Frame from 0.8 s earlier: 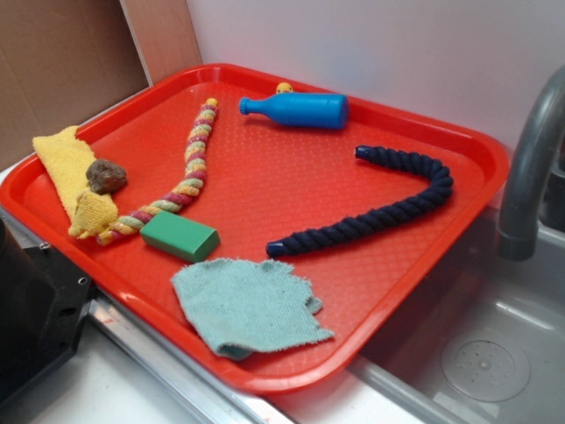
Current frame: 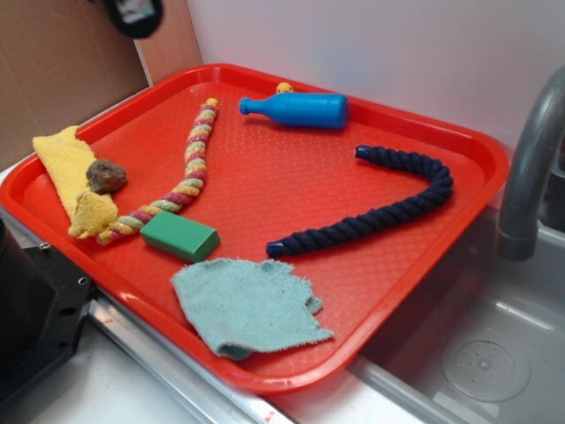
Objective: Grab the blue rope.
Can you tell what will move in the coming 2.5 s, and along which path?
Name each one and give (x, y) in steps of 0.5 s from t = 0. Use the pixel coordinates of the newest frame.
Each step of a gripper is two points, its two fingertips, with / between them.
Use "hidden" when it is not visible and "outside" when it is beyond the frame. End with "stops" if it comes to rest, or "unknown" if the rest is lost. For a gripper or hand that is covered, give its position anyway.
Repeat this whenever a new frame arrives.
robot's right gripper: outside/(148, 23) outside/(151, 22) (280, 130)/(294, 179) (357, 174)/(367, 228) (357, 214)/(379, 266) (319, 214)/(336, 250)

